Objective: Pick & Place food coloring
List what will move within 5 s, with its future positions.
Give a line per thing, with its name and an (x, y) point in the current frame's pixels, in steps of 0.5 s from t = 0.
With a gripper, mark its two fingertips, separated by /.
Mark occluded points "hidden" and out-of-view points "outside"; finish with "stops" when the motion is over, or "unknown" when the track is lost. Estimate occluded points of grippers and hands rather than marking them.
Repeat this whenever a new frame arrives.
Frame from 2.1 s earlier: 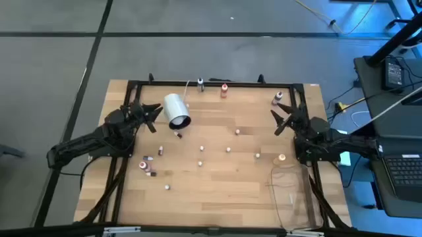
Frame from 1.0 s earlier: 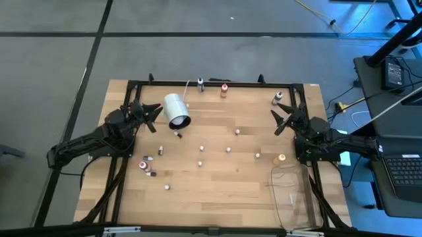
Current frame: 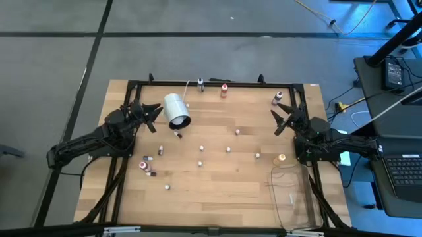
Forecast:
robot's right gripper: (271, 110)/(277, 104) (271, 110)/(277, 104) (271, 110)/(277, 104) (271, 110)/(277, 104) (271, 110)/(277, 104) (271, 110)/(277, 104) (270, 111)/(275, 106) (268, 115)/(272, 108) (278, 120)/(276, 109) (268, 138)/(271, 127) (276, 150)/(287, 143)

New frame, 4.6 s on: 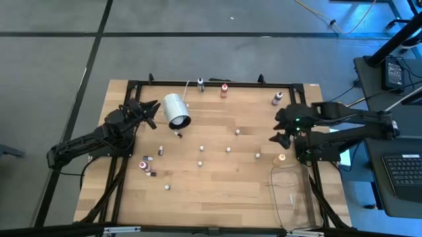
robot's right gripper: (270, 140)/(274, 130) (276, 151)/(287, 145) (275, 157)/(287, 151) (275, 158)/(287, 152) (275, 157)/(287, 152) (276, 159)/(286, 154) (278, 158)/(283, 156) (278, 158)/(282, 155) (276, 155)/(281, 152) (268, 152)/(272, 148) (282, 173)/(286, 170)

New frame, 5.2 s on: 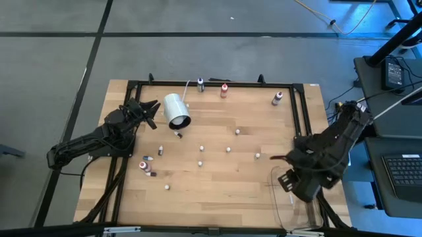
robot's right gripper: (290, 176)/(295, 173) (293, 181)/(299, 179) (291, 179)/(296, 177) (295, 173)/(300, 171) (294, 173)/(300, 170) (294, 173)/(300, 170) (292, 171)/(298, 168) (292, 171)/(298, 168) (291, 171)/(299, 167) (293, 169)/(301, 165) (273, 157)/(279, 149)

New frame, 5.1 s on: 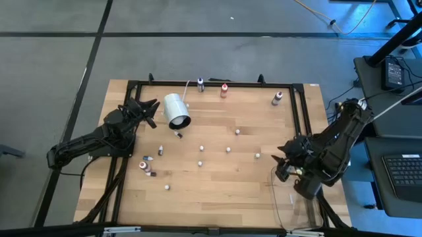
robot's right gripper: (271, 155)/(277, 147) (267, 137)/(274, 130) (255, 139)/(258, 131) (258, 153)/(260, 145) (257, 157)/(258, 149) (257, 158)/(258, 150) (257, 156)/(258, 154) (253, 155)/(254, 153) (262, 176)/(262, 174) (281, 188)/(283, 186) (283, 191)/(284, 189)

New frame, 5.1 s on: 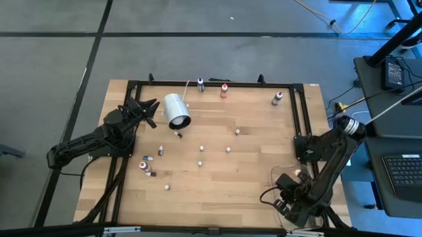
robot's right gripper: (283, 191)/(284, 189) (279, 194)/(282, 191) (281, 190)/(284, 187) (278, 177)/(280, 173) (257, 160)/(258, 155) (248, 138)/(248, 134) (263, 101)/(267, 98) (263, 89)/(270, 86) (266, 87)/(275, 84) (272, 87)/(281, 85) (273, 94)/(281, 92)

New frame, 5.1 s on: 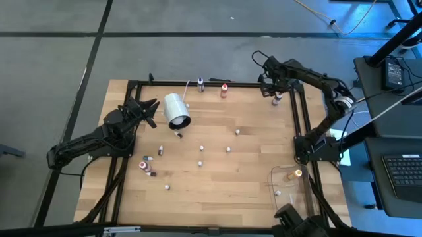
purple food coloring bottle: (277, 99) (277, 99) (277, 99) (273, 119) (271, 146) (277, 178) (286, 192) hidden hidden hidden hidden
robot's right gripper: (274, 95)/(282, 93) (276, 98)/(282, 96) (277, 98)/(281, 96) (275, 108)/(279, 105) (276, 140)/(279, 138) (282, 180)/(285, 176) (300, 188)/(304, 186) (304, 187)/(310, 185) stops

